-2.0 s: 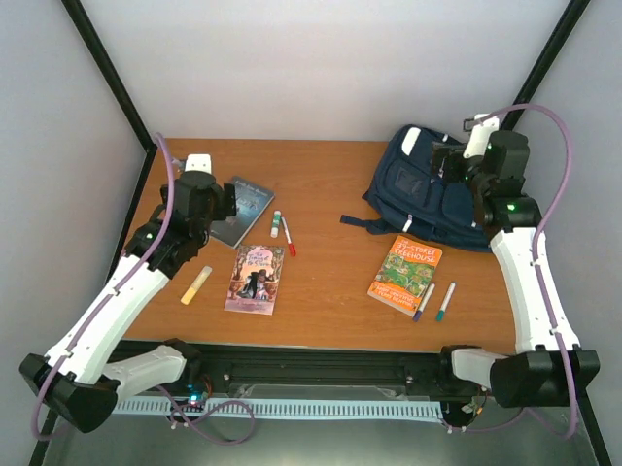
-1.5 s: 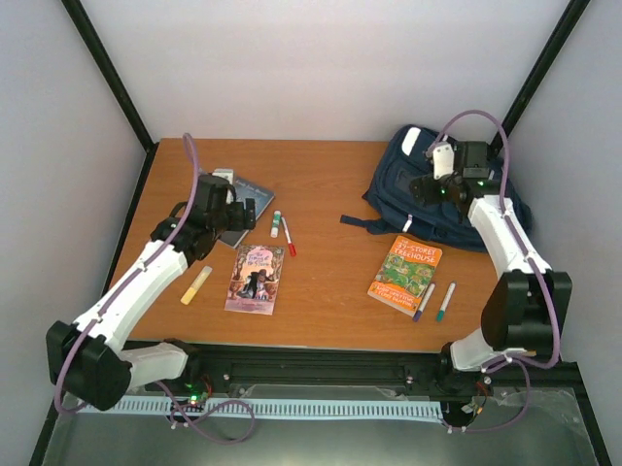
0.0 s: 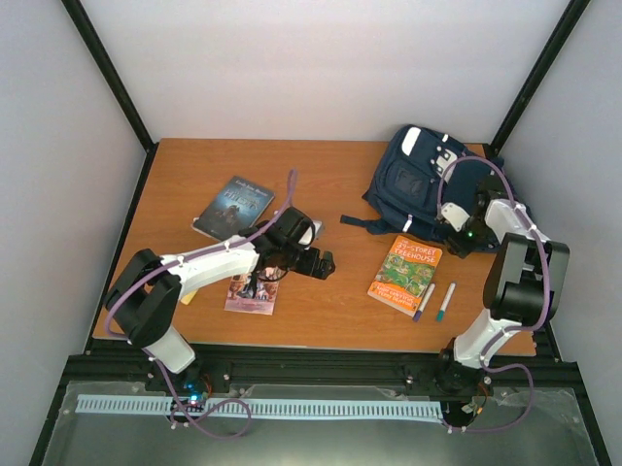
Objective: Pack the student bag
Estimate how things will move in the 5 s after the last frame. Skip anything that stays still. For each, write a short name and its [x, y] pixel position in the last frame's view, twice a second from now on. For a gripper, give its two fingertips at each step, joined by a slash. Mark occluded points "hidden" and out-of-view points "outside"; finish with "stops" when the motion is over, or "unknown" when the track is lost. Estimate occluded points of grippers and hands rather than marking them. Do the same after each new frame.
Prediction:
navy blue backpack: [444, 190] [439, 184] [426, 170] [380, 173] [368, 182] [367, 183] [366, 183] [366, 183] [365, 184] [355, 185] [343, 186]
orange Treehouse book: [405, 275] [405, 275] [405, 275] [405, 275] [405, 275] [405, 275] [405, 275] [405, 275] [402, 276] [379, 283] [341, 288]
robot's left gripper: [305, 263]/[335, 270] [299, 262]/[329, 270] [296, 260]/[327, 267] [286, 263]/[318, 269] [282, 263]/[315, 269] [300, 262]/[328, 268] [318, 267]/[344, 273] [325, 274]/[351, 284] [323, 273]/[350, 284] [320, 274]/[348, 284] [309, 280]/[336, 291]
robot's right gripper: [450, 252]/[464, 240] [453, 244]/[454, 243] [429, 191]/[430, 190] [330, 181]/[330, 180] [301, 196]/[311, 184] [400, 206]/[415, 200] [433, 266]/[449, 261] [432, 257]/[448, 253] [429, 259]/[438, 256] [402, 263]/[409, 259] [362, 269]/[367, 263]

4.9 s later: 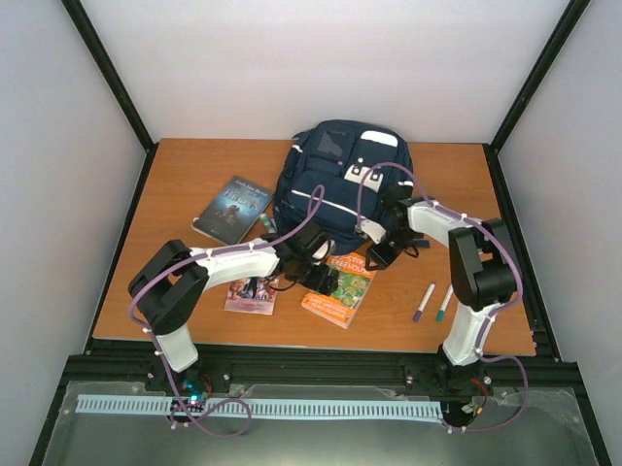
orange Treehouse book: [340, 288] [346, 288] [352, 287] [355, 286] [355, 286] [355, 286] [357, 286] [360, 286] [362, 286] [368, 284] [371, 283]
robot's left gripper: [309, 278]/[337, 289] [311, 293]/[336, 303] [326, 300]/[349, 315] [297, 278]/[329, 289] [299, 272]/[327, 271] [306, 276]/[328, 270] [315, 275]/[336, 268] [326, 273]/[346, 265] [333, 272]/[356, 264] [334, 278]/[359, 270] [336, 283]/[360, 272]
robot's right gripper: [366, 269]/[372, 263] [358, 267]/[365, 259] [377, 253]/[393, 245] [378, 271]/[391, 264] [372, 280]/[380, 276] [371, 280]/[375, 279] [370, 281]/[377, 279] [372, 281]/[377, 279] [377, 282]/[382, 280] [384, 277]/[392, 274] [386, 277]/[389, 276]

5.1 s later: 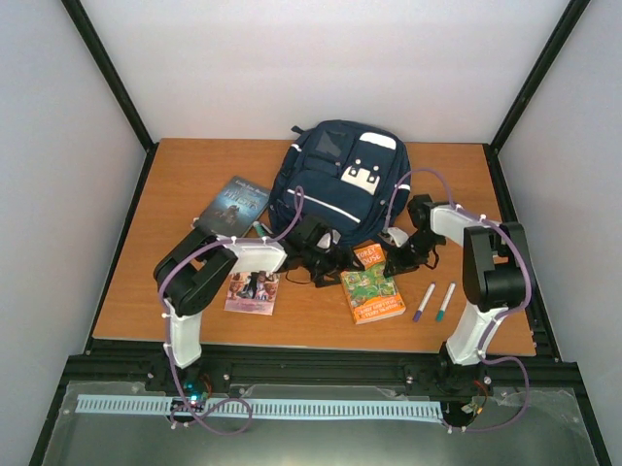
orange Treehouse book: [371, 283] [373, 282] [375, 281] [365, 277] [339, 262] [340, 239] [342, 230] [342, 227] [342, 225] [361, 223] [383, 233]
robot's left gripper: [341, 283]/[364, 270] [346, 280]/[364, 272] [354, 274]/[357, 272] [351, 273]/[355, 273] [318, 249]/[322, 250] [319, 229]/[322, 231] [320, 221]/[323, 224] [315, 215]/[322, 218] [299, 211]/[327, 223] [267, 218]/[303, 222] [249, 220]/[280, 213]
robot's right gripper: [386, 278]/[389, 277] [387, 278]/[389, 277] [388, 275]/[392, 274] [395, 263]/[409, 256] [379, 240]/[400, 220] [367, 226]/[375, 203] [358, 233]/[358, 214] [359, 226]/[358, 221] [356, 221]/[356, 218] [370, 221]/[371, 219] [399, 233]/[402, 230]

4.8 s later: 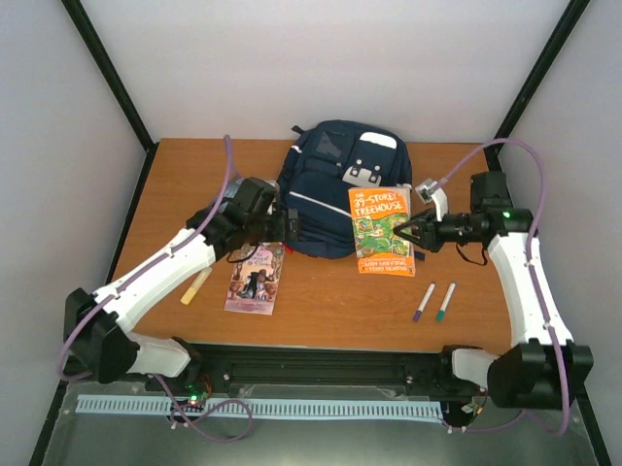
navy blue backpack: [341, 188] [341, 188] [341, 188] [341, 191] [341, 208] [340, 218] [340, 221] stops
orange Treehouse book: [382, 231] [385, 236] [386, 235] [395, 232] [411, 230] [422, 228] [430, 230] [437, 231] stops
robot's left gripper: [263, 225]/[299, 222] [245, 203]/[268, 194] [260, 185]/[278, 177] [284, 204]/[286, 203] [291, 231]/[291, 231] [279, 259]/[293, 256] [305, 233]/[323, 241] [341, 258]/[354, 274] [352, 260]/[362, 274] [353, 267]/[360, 279] [355, 271]/[361, 284]
robot's right gripper: [395, 230]/[398, 227] [397, 235]/[401, 233] [397, 235]/[401, 232] [408, 231]/[412, 228] [422, 230]/[427, 227] [428, 231]/[434, 229] [438, 231]/[444, 230] [446, 232]/[452, 231] stops

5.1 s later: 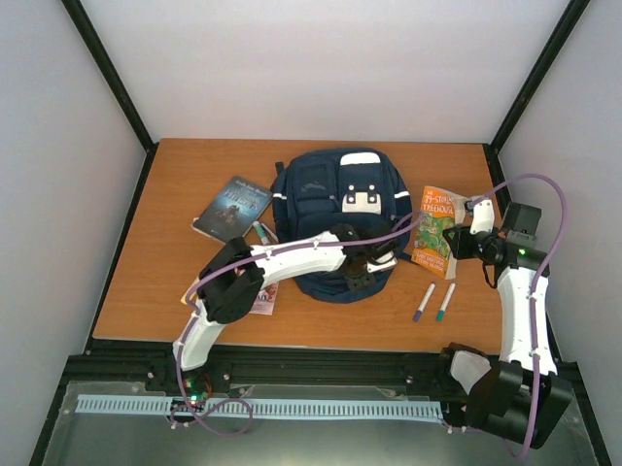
navy blue backpack: [341, 224] [342, 223] [341, 216] [342, 211] [343, 209] [345, 211] [344, 212] [343, 213] [343, 214] [342, 214] [339, 226]
orange Treehouse book: [437, 231] [436, 231] [427, 220] [411, 246] [387, 264] [372, 256] [365, 245] [358, 234] [357, 234] [356, 236] [346, 251]
robot's left gripper: [354, 270]/[360, 283] [357, 265]/[358, 266] [361, 223]/[361, 223] [357, 204]/[358, 205] [359, 198]/[360, 199] [358, 196]/[359, 196] [360, 199]/[361, 200] [360, 202]/[361, 203] [361, 204]/[361, 205] [357, 209]/[358, 210] [344, 214]/[345, 215]
robot's right gripper: [446, 232]/[452, 232] [445, 233]/[451, 232] [438, 217]/[443, 217] [425, 241]/[429, 243] [400, 259]/[403, 262] [385, 249]/[387, 253] [373, 236]/[375, 240] [367, 229]/[369, 232] [369, 224]/[382, 228] [381, 242]/[392, 236] [365, 275]/[372, 261]

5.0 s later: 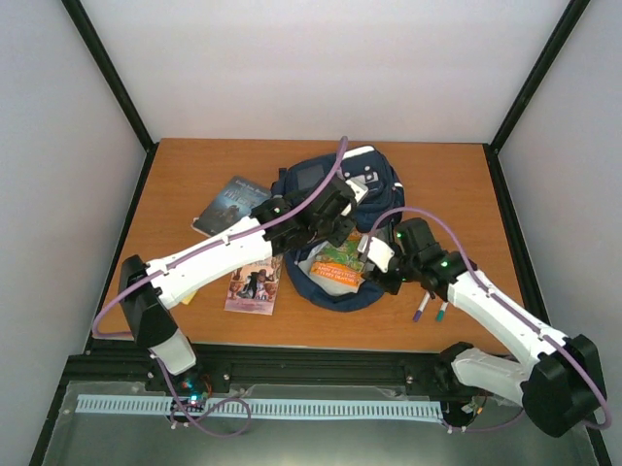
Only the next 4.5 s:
orange Treehouse book: [345, 252] [342, 253] [341, 253] [340, 253] [342, 249] [350, 231] [350, 231] hidden hidden hidden
robot's left gripper: [344, 214]/[345, 215] [339, 218]/[340, 219] [338, 219]/[339, 220] [337, 222]/[338, 222] [336, 223]/[337, 224] [338, 223]/[339, 224] [338, 224]/[339, 224] [338, 224]/[339, 224] [329, 218]/[350, 235] [256, 216]/[289, 213]
robot's right gripper: [363, 276]/[369, 261] [349, 281]/[355, 261] [347, 286]/[351, 265] [348, 285]/[352, 261] [347, 288]/[350, 263] [360, 264]/[365, 240] [352, 273]/[354, 249] [363, 249]/[365, 231] [367, 264]/[372, 243] [371, 299]/[376, 274]

